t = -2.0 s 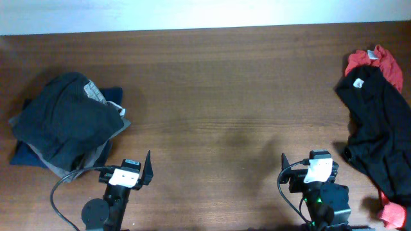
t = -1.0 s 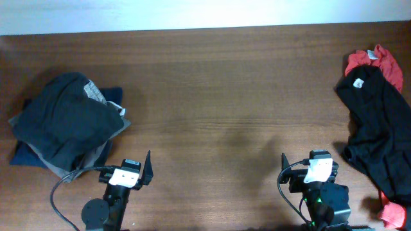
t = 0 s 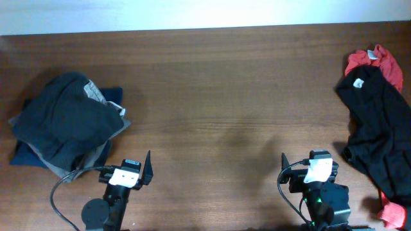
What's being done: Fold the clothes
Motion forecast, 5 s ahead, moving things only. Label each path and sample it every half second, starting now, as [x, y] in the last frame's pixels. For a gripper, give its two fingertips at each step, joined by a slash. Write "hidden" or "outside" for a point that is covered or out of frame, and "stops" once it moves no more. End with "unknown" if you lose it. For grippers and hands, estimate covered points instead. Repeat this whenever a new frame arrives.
black T-shirt: [383, 133] [383, 133] [383, 133] [383, 133] [383, 133] [383, 133] [383, 133] [383, 133] [370, 131] [340, 126] [293, 132]
red shirt: [382, 112] [382, 112] [382, 112] [382, 112] [382, 112] [382, 112] [382, 112] [382, 112] [379, 108] [373, 99] [361, 93]
robot's left gripper: [111, 143]/[146, 150] [124, 142]/[158, 155] [125, 138]/[160, 155] [108, 87]/[145, 100] [124, 88]/[155, 99] [125, 89]/[155, 100] [125, 88]/[156, 99] [124, 88]/[155, 99] [123, 83]/[154, 95] [120, 79]/[153, 92] [108, 81]/[145, 95]
robot's right gripper: [284, 154]/[317, 152] [275, 154]/[306, 147] [272, 151]/[304, 137] [273, 119]/[305, 116] [336, 73]/[361, 91] [342, 82]/[363, 101] [350, 92]/[350, 93] [348, 84]/[369, 98] [350, 100]/[350, 100] [346, 46]/[346, 47] [209, 79]/[209, 79]

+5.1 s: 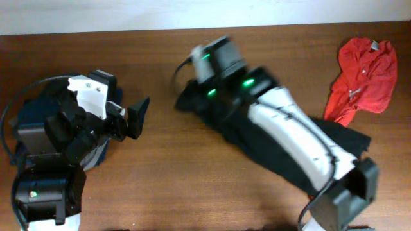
black T-shirt: [279, 136] [261, 141] [261, 141] [262, 141] [270, 141] [273, 139] [273, 139] [273, 139] [273, 139] [273, 139] [272, 123]
red shirt: [358, 93] [358, 93] [358, 93] [359, 93] [369, 95] [390, 105] [394, 109] [393, 111] [392, 117] stops
robot's left gripper: [106, 84]/[143, 97] [103, 95]/[141, 104] [143, 104]/[172, 113] [186, 123]/[193, 127] [186, 132]/[191, 135] [185, 132]/[190, 135] [183, 131]/[191, 135] [178, 130]/[189, 135] [175, 115]/[194, 124] stops
robot's right gripper: [189, 94]/[190, 94] [230, 87]/[247, 86] [326, 90]/[345, 104] [338, 119]/[339, 120] [391, 135]/[391, 136] outside outside [359, 77]/[371, 87] [265, 85]/[284, 87] [273, 107]/[279, 108] [250, 54]/[250, 54]

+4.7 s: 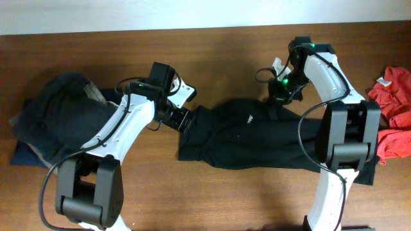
black T-shirt: [273, 139] [271, 111] [277, 107] [278, 108] [278, 108] [271, 111] [258, 120] [254, 124] stops
robot's left gripper: [173, 116]/[193, 125] [173, 115]/[192, 125] [172, 115]/[192, 125] [174, 109]/[188, 115] [125, 88]/[147, 91] [124, 90]/[146, 93] [125, 90]/[147, 93] [158, 109]/[178, 115] [154, 119]/[174, 123] [172, 134]/[189, 141] [173, 138]/[173, 138]
robot's right gripper: [268, 104]/[268, 104] [251, 18]/[252, 18] [251, 23]/[265, 30] [242, 87]/[256, 89] [208, 123]/[226, 113] [214, 134]/[215, 133] [212, 98]/[215, 96] [230, 95]/[242, 91] [230, 130]/[249, 121] [256, 142]/[277, 142] [258, 138]/[279, 140]

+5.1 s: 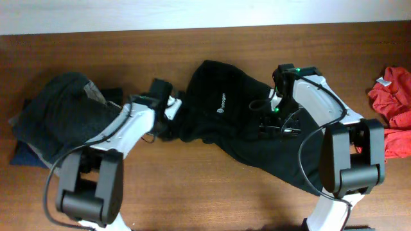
black T-shirt: [256, 124] [250, 118] [244, 112] [243, 111] [243, 111] [243, 113] [243, 113] [242, 112] [241, 112] [241, 112] [245, 113]
robot's left gripper: [167, 131]/[167, 131] [151, 97]/[151, 97] [141, 85]/[161, 88] [185, 117]/[200, 126] [199, 127]/[203, 131] [189, 131]/[189, 131] [179, 93]/[195, 108] [202, 119]/[213, 131] [207, 126]/[218, 137] [211, 132]/[211, 132] [193, 109]/[193, 109]
robot's right gripper: [262, 137]/[280, 139] [281, 128]/[281, 128] [279, 113]/[279, 113] [274, 116]/[282, 119] [271, 116]/[284, 121] [271, 117]/[283, 122] [271, 118]/[284, 123] [271, 118]/[284, 123] [270, 118]/[284, 123] [270, 119]/[284, 124] [285, 125]/[300, 133]

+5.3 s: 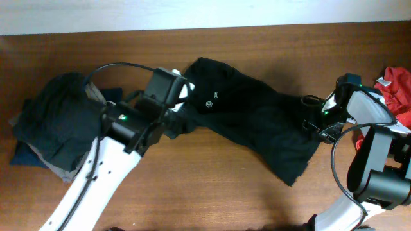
black T-shirt: [249, 115] [242, 117] [236, 117] [240, 106] [234, 104] [231, 107] [231, 107] [231, 107] [240, 105] [238, 125] [231, 149]
robot's left gripper: [164, 107]/[164, 107] [146, 101]/[146, 101] [142, 100]/[142, 100] [136, 98]/[136, 98] [136, 97]/[136, 97] [136, 95]/[136, 95] [136, 95]/[136, 95] [138, 95]/[138, 95] [138, 93]/[138, 93] [123, 88]/[123, 88] [60, 109]/[60, 109]
robot's right gripper: [300, 130]/[313, 138] [305, 114]/[309, 116] [301, 128]/[302, 129] [334, 84]/[335, 84] [314, 94]/[326, 106] [253, 133]/[268, 137] [240, 153]/[257, 159] [250, 150]/[255, 152] [272, 143]/[273, 143] [346, 107]/[347, 108] [394, 98]/[395, 99]

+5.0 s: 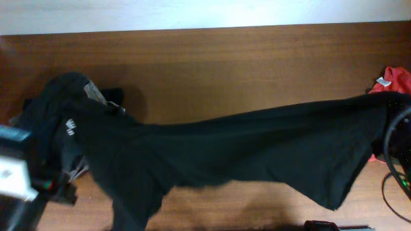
black T-shirt: [231, 149] [231, 167] [235, 149] [240, 132] [240, 132] [240, 132] [235, 126] [225, 112] [226, 112] stops
robot's left gripper: [60, 109]/[60, 109] [111, 101]/[111, 101] [178, 43]/[181, 45] [150, 50]/[172, 63] [185, 66]/[185, 66] [192, 87]/[192, 87] [179, 79]/[179, 79] [157, 66]/[159, 67] [138, 41]/[158, 45] [141, 51]/[161, 53] [126, 71]/[153, 76]
robot's right gripper: [394, 98]/[395, 99] [373, 104]/[373, 104] [330, 59]/[331, 60] [321, 50]/[344, 60] [319, 65]/[337, 75] [301, 82]/[318, 91] [297, 99]/[299, 100] [300, 109]/[300, 109] [320, 113]/[322, 114] [278, 105]/[279, 105] [303, 108]/[303, 108]

